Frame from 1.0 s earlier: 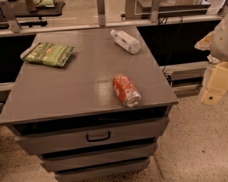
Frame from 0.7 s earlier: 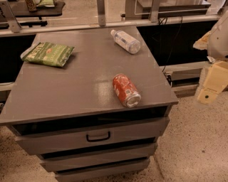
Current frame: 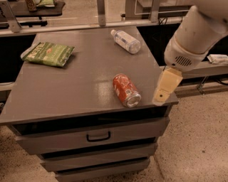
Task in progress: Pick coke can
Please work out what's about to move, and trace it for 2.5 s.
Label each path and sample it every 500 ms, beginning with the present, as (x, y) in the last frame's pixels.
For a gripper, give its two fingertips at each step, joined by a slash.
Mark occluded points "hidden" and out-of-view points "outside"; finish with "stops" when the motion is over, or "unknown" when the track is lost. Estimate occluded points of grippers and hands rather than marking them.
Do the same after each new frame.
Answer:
red coke can: (126, 91) (126, 91) (127, 89) (127, 87) (126, 84) (119, 74)
robot gripper: (157, 103)/(168, 53) (134, 101)/(151, 58) (120, 99)/(141, 63) (115, 98)/(135, 70) (116, 96)/(129, 81) (113, 86)/(124, 71)

